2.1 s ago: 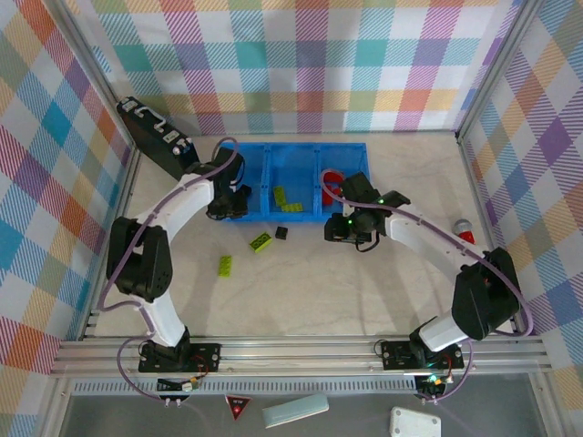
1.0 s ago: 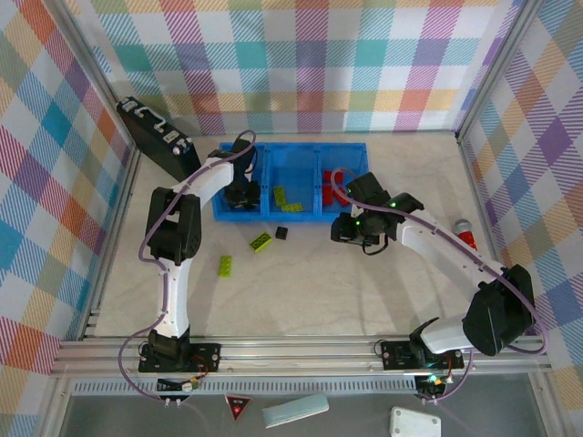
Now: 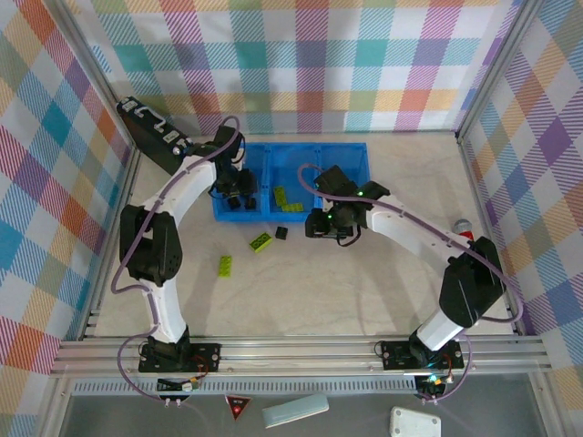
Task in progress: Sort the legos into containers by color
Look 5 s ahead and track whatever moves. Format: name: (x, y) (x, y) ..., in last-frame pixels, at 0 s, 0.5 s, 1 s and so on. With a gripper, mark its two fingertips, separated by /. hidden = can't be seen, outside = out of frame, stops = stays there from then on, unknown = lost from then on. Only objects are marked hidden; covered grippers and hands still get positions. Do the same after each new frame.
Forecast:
lime green lego brick: (261, 242) (261, 242) (261, 242) (261, 242) (261, 242) (261, 242) (260, 240) (258, 230) (268, 216) (281, 205) (287, 202)
robot's left gripper: (238, 193)/(251, 191) (228, 208)/(241, 206) (204, 208)/(218, 205) (200, 215)/(215, 213) stops
robot's right gripper: (310, 233)/(324, 234) (291, 240)/(304, 239) (263, 244)/(280, 236) (252, 241)/(273, 228) (248, 244)/(269, 231) (251, 246)/(268, 235) (251, 245)/(266, 235) (247, 231)/(264, 221) (260, 214)/(278, 209) (277, 194)/(296, 193) (290, 188)/(309, 189)

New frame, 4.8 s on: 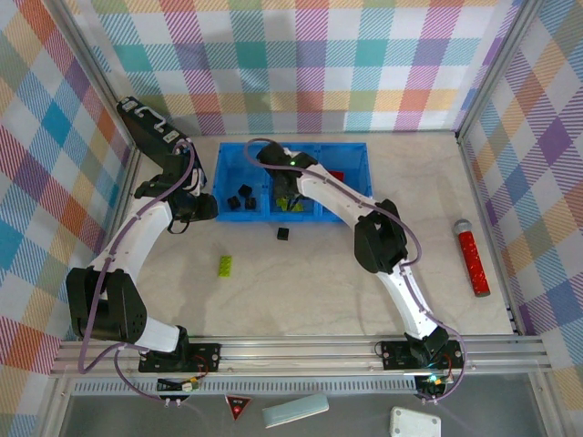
lime green lego brick: (280, 196) hidden hidden hidden hidden hidden hidden (282, 180) stops
robot's right gripper: (286, 189)/(305, 190) (290, 194)/(308, 194) (290, 196)/(309, 197) (288, 195)/(310, 196) (287, 183)/(309, 184) (276, 194)/(298, 194) (277, 225)/(297, 226) (273, 231)/(292, 232) (274, 232)/(290, 233) (277, 232)/(287, 233) (274, 236)/(283, 236)

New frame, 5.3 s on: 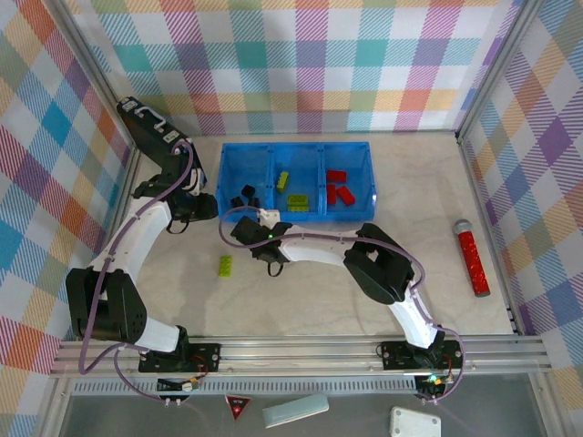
robot's left gripper: (198, 213)/(211, 211) (197, 213)/(210, 211) (196, 213)/(209, 211) (196, 213)/(209, 211) (196, 213)/(209, 210) (198, 213)/(211, 210) (198, 212)/(211, 210) (199, 212)/(212, 210) (206, 225)/(221, 221) (213, 251)/(230, 248) (215, 273)/(231, 272)
robot's right gripper: (265, 243)/(275, 243) (240, 211)/(250, 211) (238, 199)/(248, 198) (236, 187)/(246, 187) (233, 187)/(243, 187) (229, 185)/(243, 185) (227, 183)/(241, 182) (233, 189)/(249, 188) (265, 220)/(282, 217) (281, 230)/(297, 228) (289, 232)/(304, 230)

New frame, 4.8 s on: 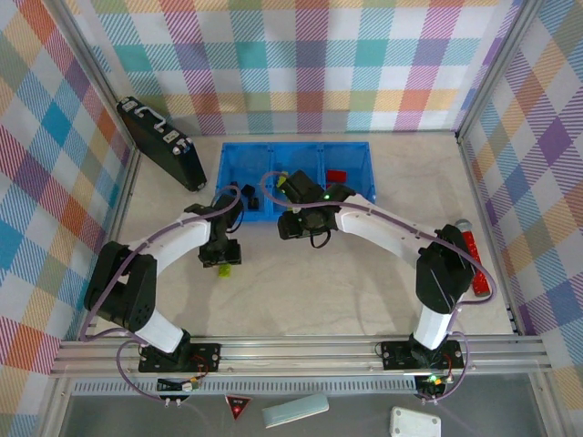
lime green lego brick: (225, 266) (225, 266) (225, 266) (225, 266) (226, 260) hidden hidden hidden hidden (302, 182) (303, 181)
robot's left gripper: (217, 264)/(233, 263) (216, 273)/(231, 272) (217, 275)/(231, 274) (219, 275)/(231, 274) (221, 270)/(231, 269) (234, 243)/(245, 242) (263, 213)/(273, 212) (287, 185)/(296, 184) (295, 181)/(304, 181) (292, 185)/(303, 184) (292, 178)/(305, 177)
robot's right gripper: (286, 231)/(302, 228) (290, 233)/(305, 231) (289, 234)/(304, 231) (289, 234)/(304, 232) (290, 234)/(304, 232) (311, 237)/(326, 236) (337, 235)/(352, 236) (346, 239)/(361, 240) (355, 238)/(371, 240) (358, 240)/(374, 242) (366, 235)/(389, 237)

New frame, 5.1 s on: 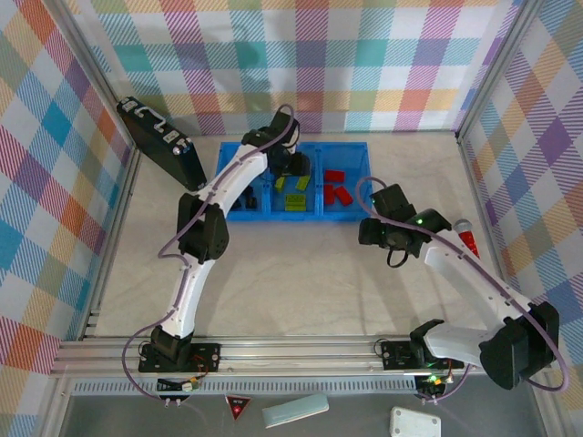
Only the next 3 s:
robot's left gripper: (290, 172)/(304, 171) (247, 180)/(273, 181) (183, 215)/(216, 210) (168, 222)/(199, 214) (185, 219)/(215, 216) (186, 215)/(216, 212) (187, 214)/(217, 211)
robot's right gripper: (368, 233)/(393, 236) (380, 218)/(414, 224) (390, 214)/(422, 218) (396, 211)/(427, 215) (383, 209)/(414, 209) stops

